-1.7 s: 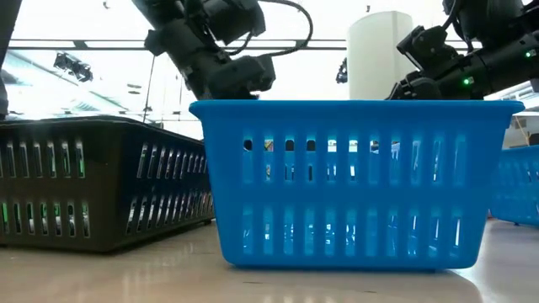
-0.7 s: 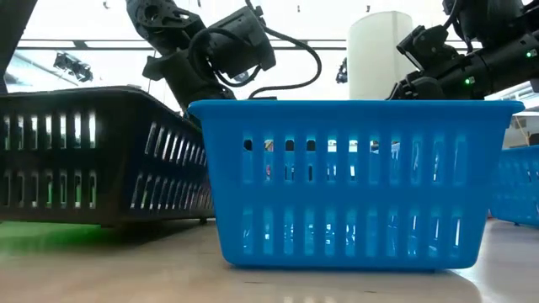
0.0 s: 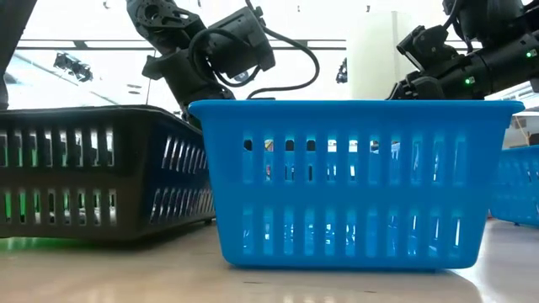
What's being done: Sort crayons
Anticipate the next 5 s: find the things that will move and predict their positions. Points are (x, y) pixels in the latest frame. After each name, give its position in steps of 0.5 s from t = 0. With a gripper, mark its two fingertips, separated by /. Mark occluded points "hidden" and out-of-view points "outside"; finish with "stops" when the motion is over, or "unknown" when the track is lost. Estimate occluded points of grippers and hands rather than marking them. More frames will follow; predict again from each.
black plastic basket: (103, 173) (104, 182) stops
robot's left gripper: (253, 206)/(260, 207) (254, 205)/(254, 205) (263, 166)/(263, 165) (209, 91)/(209, 90) (72, 117)/(71, 116) (52, 134)/(53, 132) (110, 128)/(112, 124) (172, 125)/(174, 127) (209, 137)/(212, 140) (213, 157)/(217, 158) (231, 184)/(235, 185)
robot's right gripper: (357, 115)/(358, 114) (358, 116)/(359, 115) (361, 130)/(360, 129) (359, 140)/(359, 140) (356, 134)/(355, 133) (354, 131)/(354, 131) (352, 127)/(352, 127) (352, 127)/(352, 127) (358, 137)/(358, 136) stops

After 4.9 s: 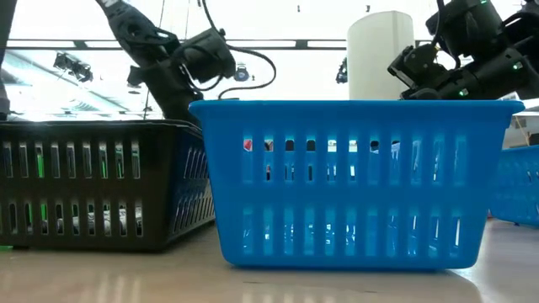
robot's left gripper: (228, 183)/(231, 185) (237, 181)/(241, 182) (237, 181)/(241, 182) (237, 182)/(239, 183) (236, 183)/(239, 183) (229, 186)/(232, 187) (220, 187)/(223, 189) (209, 179)/(212, 181) (205, 181)/(208, 183) (204, 174)/(207, 178) (218, 177)/(220, 180)

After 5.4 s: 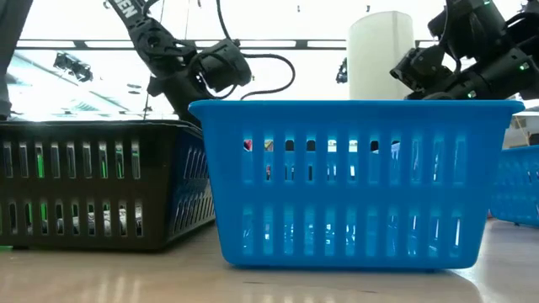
grey-wrapped crayon: hidden hidden hidden hidden hidden (201, 101) (172, 112) (143, 122) (126, 128) hidden hidden
robot's left gripper: (247, 189)/(248, 192) (248, 194)/(248, 197) (236, 211)/(236, 213) (235, 213)/(235, 213) (234, 150)/(234, 150) (185, 97)/(185, 96) (162, 81)/(162, 80) (115, 114)/(115, 107) (143, 117)/(145, 94) (206, 124)/(206, 105) (243, 132)/(249, 129)
robot's right gripper: (365, 143)/(363, 142) (364, 142)/(363, 141) (364, 140)/(362, 139) (364, 139)/(363, 139) (364, 139)/(363, 138) (361, 131)/(360, 131) (361, 131)/(360, 131) (360, 130)/(359, 130) (358, 125)/(357, 125) stops

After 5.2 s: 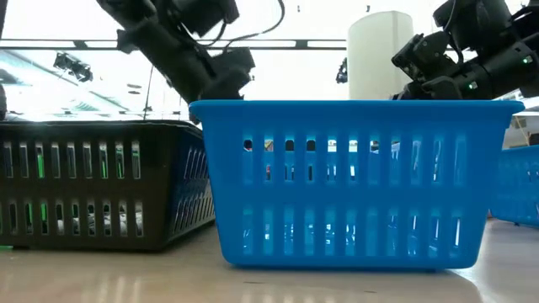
grey-wrapped crayon: hidden hidden hidden hidden hidden hidden (202, 117) (167, 104) (136, 93) hidden hidden
robot's left gripper: (251, 147)/(257, 147) (259, 181)/(264, 184) (261, 194)/(263, 198) (258, 213)/(259, 214) (251, 200)/(251, 200) (228, 144)/(228, 144) (213, 117)/(213, 116) (174, 107)/(174, 106) (148, 99)/(149, 97) (161, 146)/(162, 145) (162, 157)/(173, 140)
robot's right gripper: (360, 128)/(359, 128) (362, 132)/(361, 131) (364, 133)/(362, 133) (363, 131)/(361, 131) (364, 132)/(362, 132) (364, 134)/(362, 133) (364, 134)/(362, 134) (363, 134)/(362, 134) (348, 111)/(348, 111) (340, 95)/(340, 95) (340, 94)/(340, 94)

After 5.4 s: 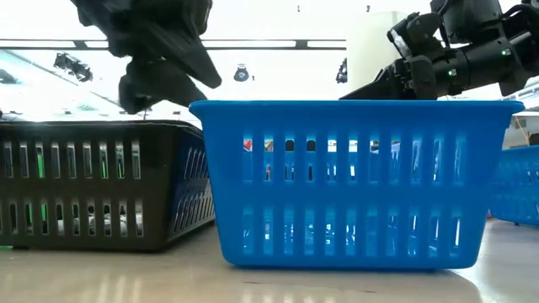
robot's left gripper: (212, 108)/(220, 86) (239, 122)/(248, 113) (245, 129)/(253, 124) (260, 116)/(265, 113) (277, 160)/(282, 161) (218, 182)/(219, 183) (190, 187)/(184, 184) (186, 188)/(174, 186) (203, 186)/(191, 186) (213, 194)/(202, 197) (212, 196)/(202, 199)
robot's right gripper: (340, 94)/(340, 94) (347, 114)/(346, 114) (360, 130)/(359, 131) (367, 133)/(366, 131) (369, 132)/(368, 130) (370, 133)/(368, 131) (370, 132)/(368, 131) (370, 132)/(369, 131) (370, 133)/(369, 131) (370, 130)/(368, 128) (370, 127)/(368, 126)

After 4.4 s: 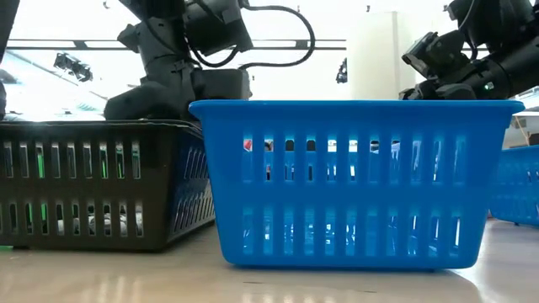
black crayon with printed wrapper: hidden hidden hidden hidden hidden hidden hidden hidden (207, 100) (202, 110) (160, 119)
robot's left gripper: (212, 193)/(200, 195) (213, 195)/(202, 199) (205, 198)/(193, 201) (201, 203)/(189, 206) (201, 205)/(196, 207) (197, 215)/(196, 215) (215, 175)/(215, 175) (233, 116)/(233, 116) (223, 99)/(223, 98) (219, 109)/(220, 108) (189, 123)/(190, 119)
robot's right gripper: (370, 131)/(368, 130) (370, 127)/(368, 126) (370, 128)/(369, 126) (370, 128)/(369, 126) (370, 128)/(369, 126) (371, 128)/(369, 127) (371, 128)/(369, 127) (371, 128)/(369, 126) (362, 109)/(361, 109) (354, 103)/(355, 101) (347, 98)/(348, 96)

